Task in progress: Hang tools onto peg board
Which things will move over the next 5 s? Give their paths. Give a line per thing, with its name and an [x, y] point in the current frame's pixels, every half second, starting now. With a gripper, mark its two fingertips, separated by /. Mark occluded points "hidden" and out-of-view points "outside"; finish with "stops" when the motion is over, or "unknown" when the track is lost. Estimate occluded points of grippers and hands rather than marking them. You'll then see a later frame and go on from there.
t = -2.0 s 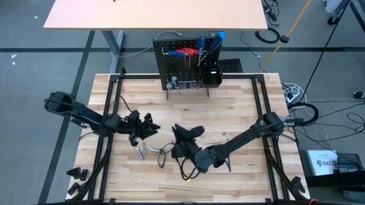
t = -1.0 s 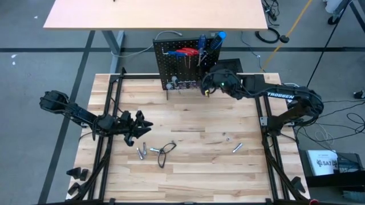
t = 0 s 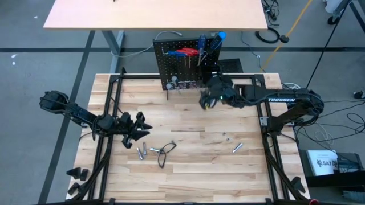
robot's left gripper: [152, 128]/[150, 133] [165, 139]/[164, 145] [166, 141]/[166, 147] [172, 130]/[173, 134] [171, 132]/[173, 136] [173, 137]/[175, 141] stops
robot's right gripper: [200, 91]/[207, 85] [200, 132]/[206, 124] [205, 148]/[210, 141] [205, 143]/[211, 137] stops

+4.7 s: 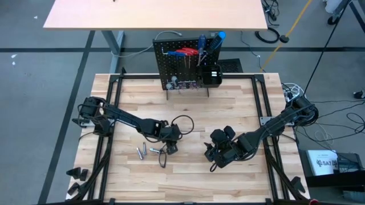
small silver bolt: hidden hidden hidden [182, 141] [176, 140] [172, 140] [170, 141] [170, 140] [186, 125] [207, 93] hidden
robot's left gripper: [174, 137]/[176, 142] [174, 137]/[176, 142] [176, 139]/[176, 141] [183, 138]/[183, 140] [176, 143]/[175, 145] [172, 138]/[171, 140] [171, 140]/[170, 142] [172, 140]/[169, 143] [176, 129]/[173, 133] [165, 131]/[162, 135] [155, 126]/[152, 130]
robot's right gripper: [205, 142]/[211, 136] [205, 142]/[211, 136] [205, 142]/[211, 136] [195, 145]/[200, 137] [180, 155]/[183, 144] [169, 147]/[173, 139] [168, 141]/[171, 133] [169, 140]/[169, 138] [186, 125]/[187, 124] [208, 92]/[210, 90] [211, 76]/[212, 75]

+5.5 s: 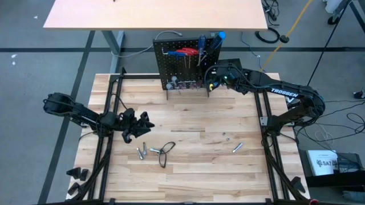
robot's left gripper: [154, 126]/[151, 130] [156, 128]/[152, 133] [170, 139]/[169, 145] [181, 142]/[181, 149] [206, 133]/[206, 139] [221, 129]/[221, 135] [225, 130]/[225, 136] [224, 130]/[224, 135] [224, 131]/[224, 136] [224, 132]/[224, 135] [223, 131]/[223, 132]
robot's right gripper: [209, 74]/[216, 70] [204, 91]/[211, 85] [209, 127]/[213, 120] [221, 134]/[227, 129] [223, 133]/[229, 128] [229, 140]/[235, 135] [232, 145]/[238, 140] stops

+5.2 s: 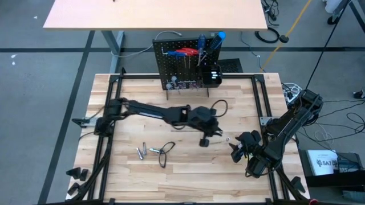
small silver bolt: [221, 133] [194, 128] [171, 125] [169, 129] [169, 133] [169, 133] [178, 125] [200, 104] [217, 84] [209, 75] hidden
robot's left gripper: [222, 132]/[221, 133] [193, 132]/[192, 134] [172, 124]/[172, 125] [170, 129]/[170, 131] [169, 133]/[168, 134] [171, 133]/[170, 135] [170, 130]/[168, 135] [158, 120]/[155, 125] [166, 119]/[166, 125] [167, 121]/[168, 126] [167, 122]/[168, 128]
robot's right gripper: [230, 143]/[235, 138] [219, 139]/[224, 132] [188, 142]/[192, 132] [165, 139]/[170, 130] [166, 135]/[171, 127] [166, 132]/[169, 127] [173, 128]/[174, 127] [196, 106]/[197, 105] [214, 85]/[216, 84] [207, 75]/[209, 74] [207, 74]/[208, 73]

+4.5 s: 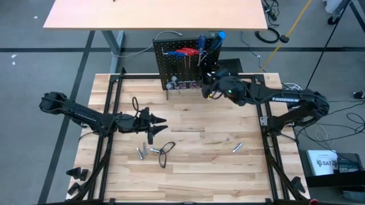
robot's left gripper: [167, 121]/[168, 126] [167, 122]/[168, 128] [167, 122]/[168, 128] [167, 123]/[168, 129] [167, 127]/[167, 133] stops
robot's right gripper: [207, 75]/[209, 74] [207, 74]/[208, 73] [205, 76]/[214, 71] [208, 91]/[216, 85] [210, 135]/[217, 126] [226, 150]/[234, 143] [225, 144]/[232, 137] [224, 143]/[231, 137] [225, 141]/[230, 137] [228, 140]/[230, 139] [217, 134]/[218, 133]

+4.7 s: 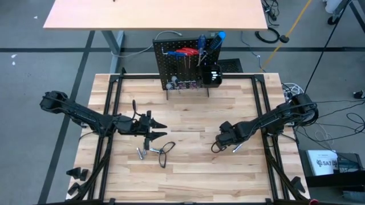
robot's left gripper: [167, 127]/[167, 133] [167, 128]/[167, 134] [167, 129]/[167, 135] [167, 129]/[167, 135] [167, 129]/[167, 135] [167, 129]/[167, 135] [167, 129]/[167, 135] [167, 129]/[167, 135] [167, 133]/[167, 139] [179, 139]/[180, 146] [189, 155]/[190, 162]
robot's right gripper: [227, 139]/[228, 138] [210, 125]/[211, 124] [205, 92]/[207, 90] [212, 77]/[213, 76] [212, 73]/[218, 70] [210, 94]/[218, 89] [212, 126]/[219, 119] [217, 146]/[223, 140] [214, 148]/[219, 141] [212, 151]/[217, 144] [217, 161]/[222, 154]

